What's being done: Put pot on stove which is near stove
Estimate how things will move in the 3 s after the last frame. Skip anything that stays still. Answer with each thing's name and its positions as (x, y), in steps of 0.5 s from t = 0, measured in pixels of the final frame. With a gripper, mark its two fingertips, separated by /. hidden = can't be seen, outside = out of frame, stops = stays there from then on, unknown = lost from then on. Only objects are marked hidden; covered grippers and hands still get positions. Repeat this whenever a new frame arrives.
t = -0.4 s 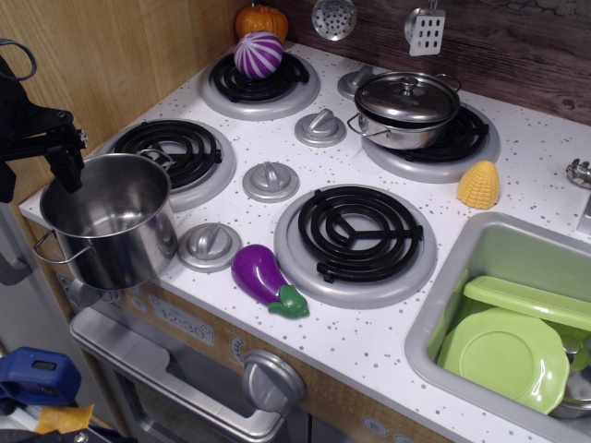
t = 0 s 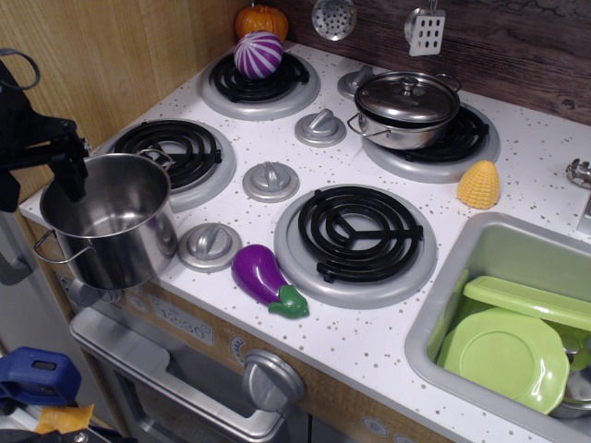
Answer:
tall steel pot: (111, 221) (110, 217) (110, 213) (113, 195) (113, 168) (124, 150) (130, 138)
black robot gripper: (77, 198)/(10, 209) (70, 213)/(28, 221) (63, 227)/(45, 233) (67, 217)/(54, 226) (70, 197)/(58, 205) (83, 176)/(71, 184) (90, 164)/(78, 172)

